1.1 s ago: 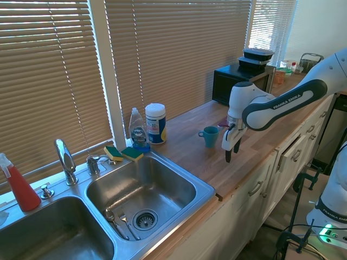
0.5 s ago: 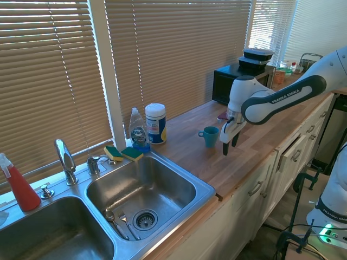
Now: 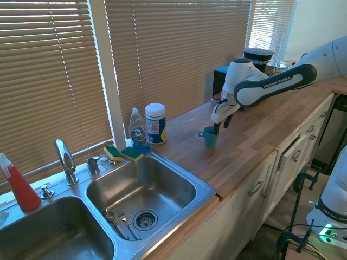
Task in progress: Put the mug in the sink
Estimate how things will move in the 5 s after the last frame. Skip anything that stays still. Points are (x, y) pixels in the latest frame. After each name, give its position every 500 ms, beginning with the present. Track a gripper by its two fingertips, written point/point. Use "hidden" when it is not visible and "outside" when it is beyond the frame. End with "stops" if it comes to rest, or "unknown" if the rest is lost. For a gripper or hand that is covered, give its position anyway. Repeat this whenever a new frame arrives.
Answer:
teal mug: (210, 136) (210, 136) (210, 136) (210, 136) (207, 135) (202, 133) (197, 130) (182, 145) (162, 170) (155, 189) (155, 193)
gripper: (226, 128)/(217, 134) (213, 127)/(203, 132) (210, 138)/(200, 144) (209, 141)/(200, 146) (207, 143)/(202, 145) (205, 143)/(204, 144) (196, 136)/(196, 137) (172, 143)/(172, 143) (153, 172)/(153, 172) (152, 196)/(152, 196) (151, 200)/(151, 201)

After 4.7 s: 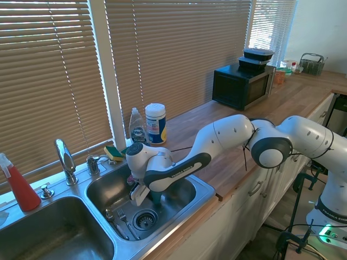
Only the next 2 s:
gripper: (152, 199)/(152, 199) (152, 201)/(151, 201) (151, 197)/(151, 197) (152, 195)/(151, 196) (152, 186)/(146, 194)

